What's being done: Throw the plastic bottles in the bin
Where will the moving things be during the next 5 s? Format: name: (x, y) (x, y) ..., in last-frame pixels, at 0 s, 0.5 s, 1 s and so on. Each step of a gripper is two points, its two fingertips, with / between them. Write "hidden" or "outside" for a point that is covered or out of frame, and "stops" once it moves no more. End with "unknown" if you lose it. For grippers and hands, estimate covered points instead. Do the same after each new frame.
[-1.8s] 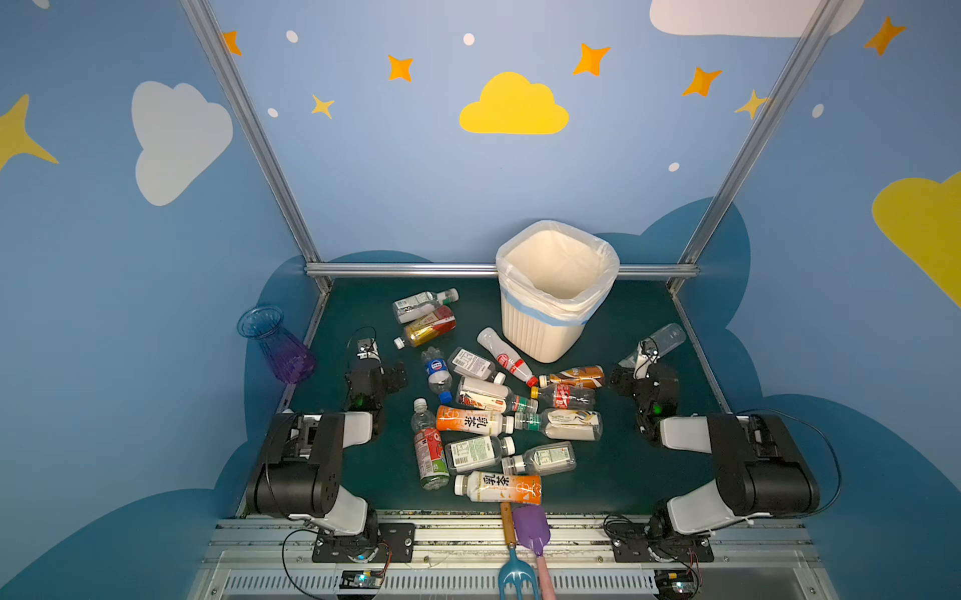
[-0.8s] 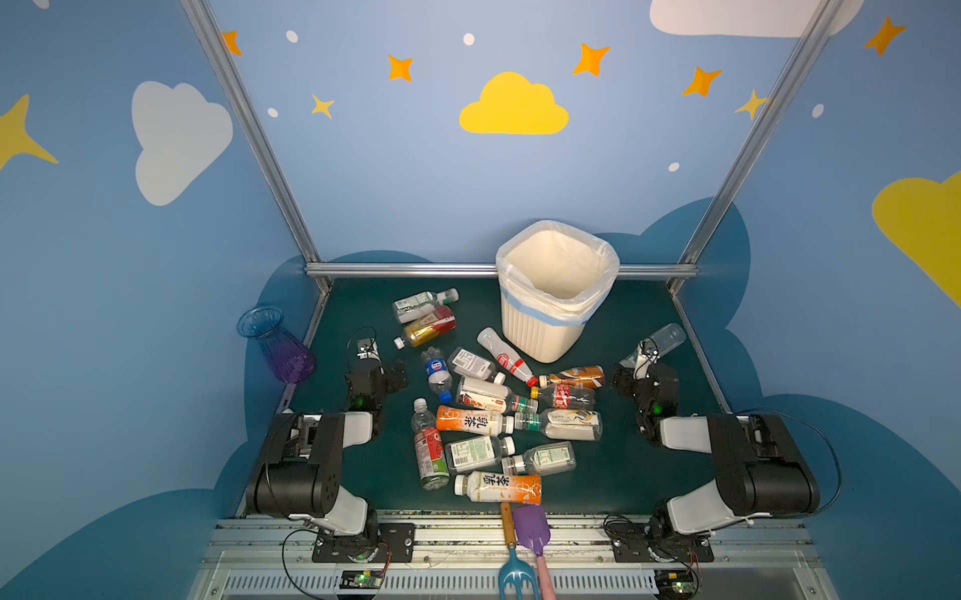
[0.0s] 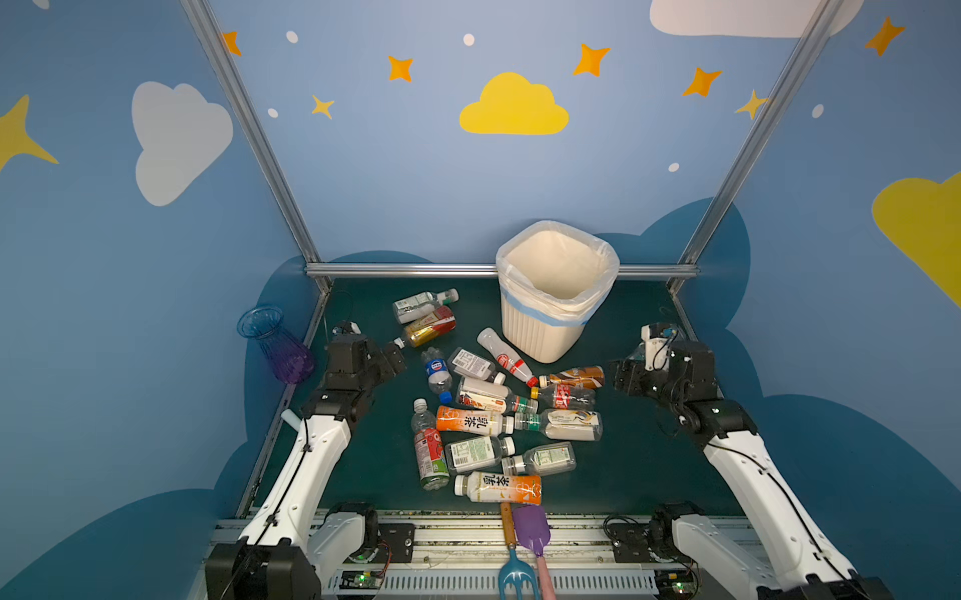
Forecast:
left gripper: (404, 367)/(396, 348) (416, 384)/(406, 362) (422, 392)/(412, 364) stops
right gripper: (613, 384)/(616, 363) (597, 410)/(602, 385) (571, 427)/(574, 400) (538, 482)/(535, 452) (551, 486)/(547, 453) (550, 487)/(547, 451) (550, 482)/(547, 448) (548, 478)/(546, 446) (545, 473)/(544, 445) (543, 468)/(544, 442) (541, 464)/(544, 439)

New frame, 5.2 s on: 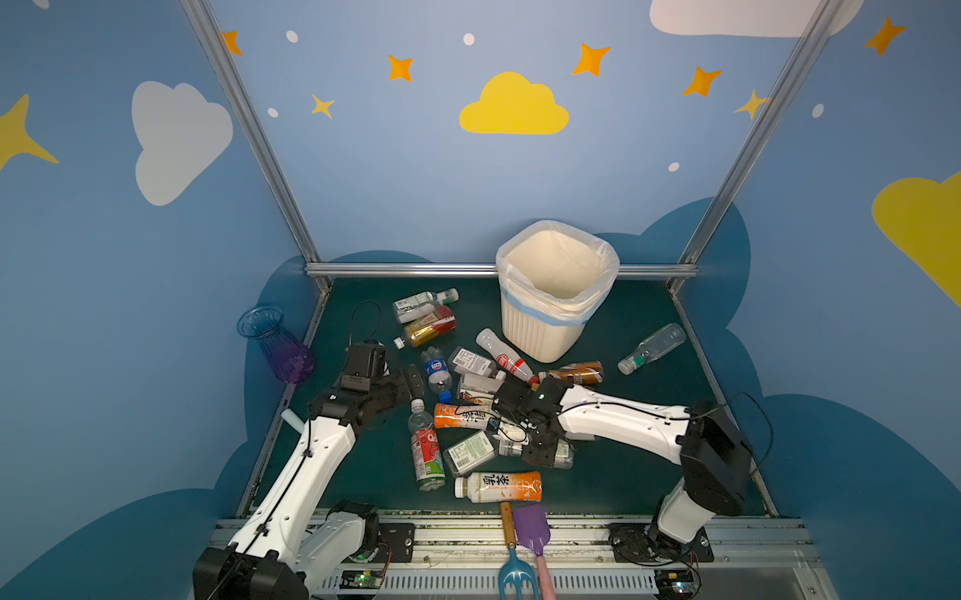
blue-label bottle with blue cap: (437, 374) (437, 374) (437, 374) (437, 374) (437, 374) (437, 374) (437, 374) (437, 374) (435, 372) (438, 352) (450, 281)
left gripper: (423, 393)/(413, 364) (424, 393)/(413, 365) (424, 393)/(414, 365) (425, 393)/(414, 366) (422, 380)/(431, 362) (421, 372)/(444, 361) (422, 372)/(448, 363) (424, 373)/(448, 365) (425, 371)/(446, 364) (429, 352)/(447, 343) (446, 291)/(454, 266)
right gripper: (541, 462)/(544, 438) (565, 434)/(566, 406) (596, 405)/(594, 375) (628, 376)/(622, 343) (598, 412)/(596, 381) (576, 435)/(578, 406) stops

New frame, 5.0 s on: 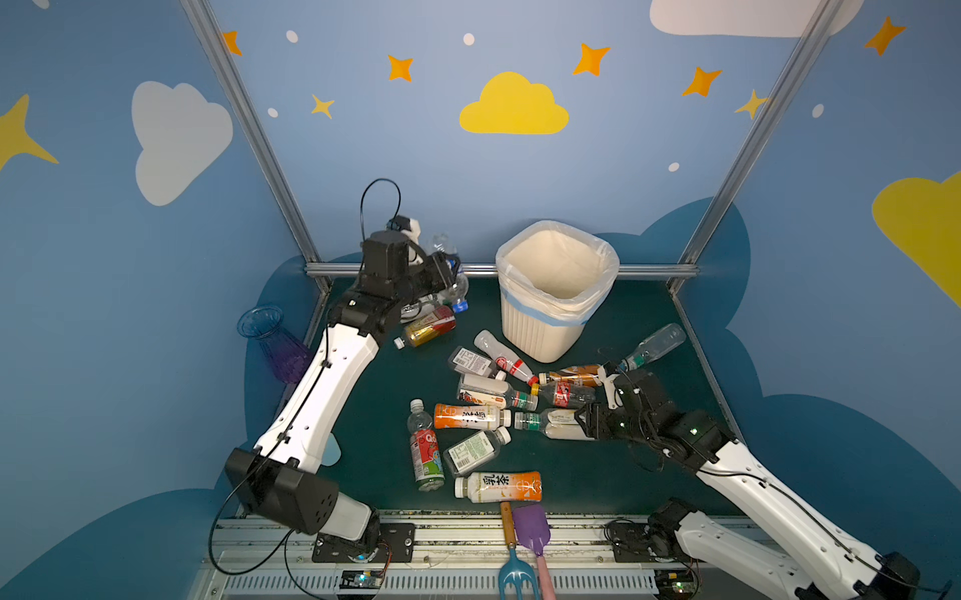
blue-label bottle with blue cap: (451, 276) (550, 289) hidden hidden hidden hidden hidden hidden hidden hidden hidden
red-label cola bottle with yellow cap: (566, 394) (566, 394) (566, 394) (566, 394) (566, 394) (566, 394) (566, 394) (566, 394) (564, 391) (560, 383) (552, 309)
left gripper: (447, 286)/(455, 261) (526, 250)/(529, 224) (461, 325)/(463, 295) (455, 391)/(449, 361) (446, 388)/(438, 357) (438, 388)/(429, 357) stops
right gripper: (581, 435)/(583, 406) (583, 434)/(584, 406) (610, 424)/(611, 397) (580, 423)/(578, 396) (559, 412)/(556, 384) (562, 411)/(560, 382) (561, 411)/(560, 382) (558, 411)/(560, 382) (556, 406)/(562, 381) (553, 398)/(562, 374) (553, 329)/(567, 309)

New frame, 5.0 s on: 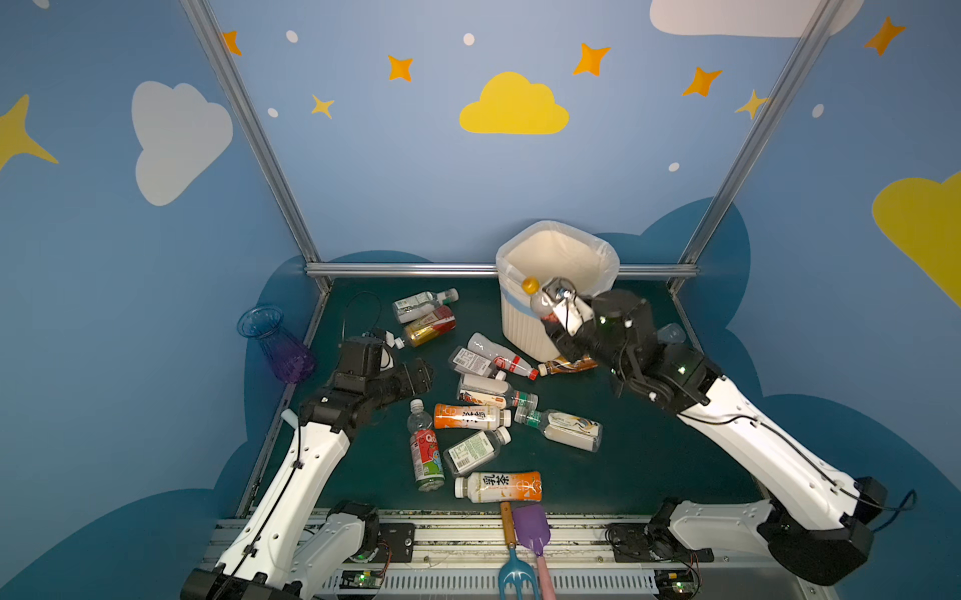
red-label cola bottle with yellow cap: (551, 310) (561, 282) hidden hidden hidden hidden hidden hidden hidden hidden hidden
brown coffee bottle: (571, 361) (571, 361) (571, 361) (571, 361) (571, 361) (571, 361) hidden hidden hidden (596, 384) (610, 371)
left gripper: (431, 388)/(422, 358) (459, 407)/(457, 379) (517, 418)/(523, 386) (586, 420)/(598, 384) (604, 408)/(598, 372) (610, 399)/(593, 366) (603, 394)/(587, 365) (596, 389)/(581, 363) (599, 395)/(586, 370) (605, 402)/(595, 378) (619, 388)/(610, 363)
right gripper: (551, 331)/(566, 312) (584, 300)/(585, 273) (632, 378)/(639, 353) (650, 408)/(664, 385) (649, 394)/(667, 376) (646, 388)/(665, 370) (648, 386)/(668, 368) (650, 384)/(671, 366) (654, 386)/(675, 367) stops

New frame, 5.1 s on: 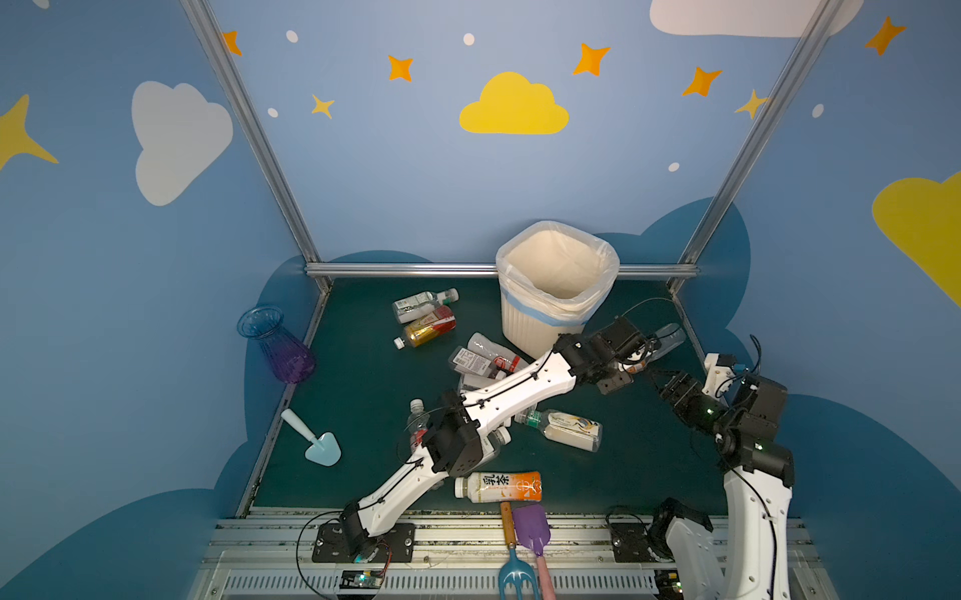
brown coffee bottle: (613, 369) (613, 360) (542, 258) (541, 272) (541, 285) stops
left gripper: (622, 385)/(613, 360) (614, 376)/(605, 348) (559, 273)/(532, 259) (528, 296)/(519, 274) (494, 325)/(498, 295) (437, 390)/(428, 360) (437, 400)/(427, 371) (434, 404)/(424, 375) stops
right gripper: (658, 390)/(679, 371) (658, 390)/(679, 371) (658, 384)/(679, 364) (653, 386)/(674, 367) (644, 390)/(662, 372) (607, 417)/(604, 391) (555, 450)/(551, 423) (518, 474)/(515, 443) (500, 476)/(493, 445) (492, 466)/(482, 437) (489, 462)/(479, 435)

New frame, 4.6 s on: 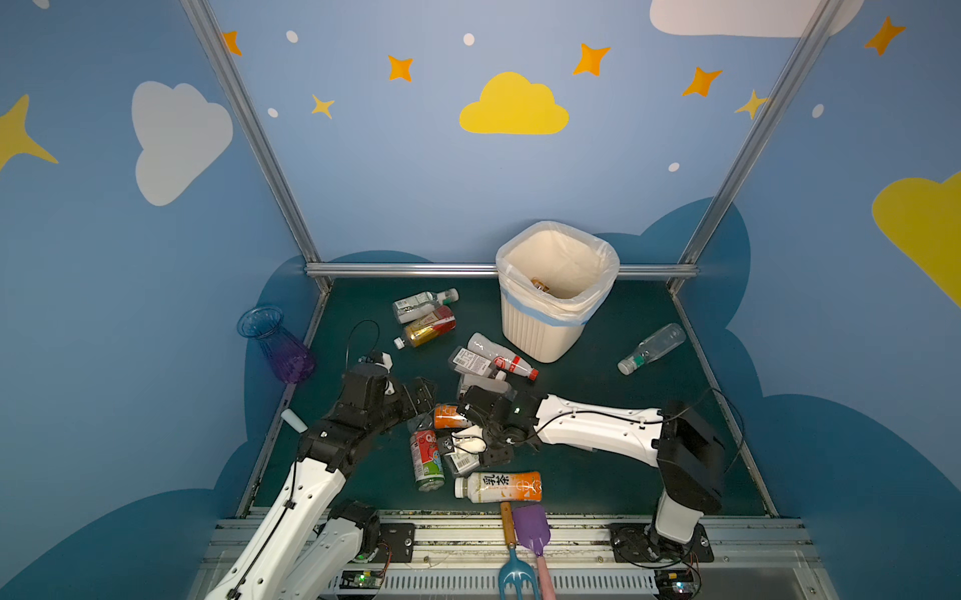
clear bottle with pale green label: (475, 451) (475, 450) (475, 449) (473, 447) (468, 424) (496, 366) (546, 289) hidden hidden hidden hidden
left gripper: (434, 408)/(423, 379) (433, 407)/(422, 379) (431, 407)/(421, 378) (431, 406)/(420, 378) (430, 405)/(419, 377) (429, 404)/(418, 376) (429, 404)/(418, 375) (429, 423)/(420, 396) (434, 433)/(426, 404) (442, 404)/(445, 379) (451, 382)/(463, 359)
right gripper: (491, 463)/(480, 435) (489, 462)/(479, 435) (487, 461)/(478, 435) (485, 458)/(479, 435) (485, 441)/(480, 413) (512, 381)/(506, 352) (557, 297)/(548, 268) (607, 414)/(604, 385) (595, 438)/(595, 409) (586, 439)/(585, 411) (580, 438)/(579, 411)

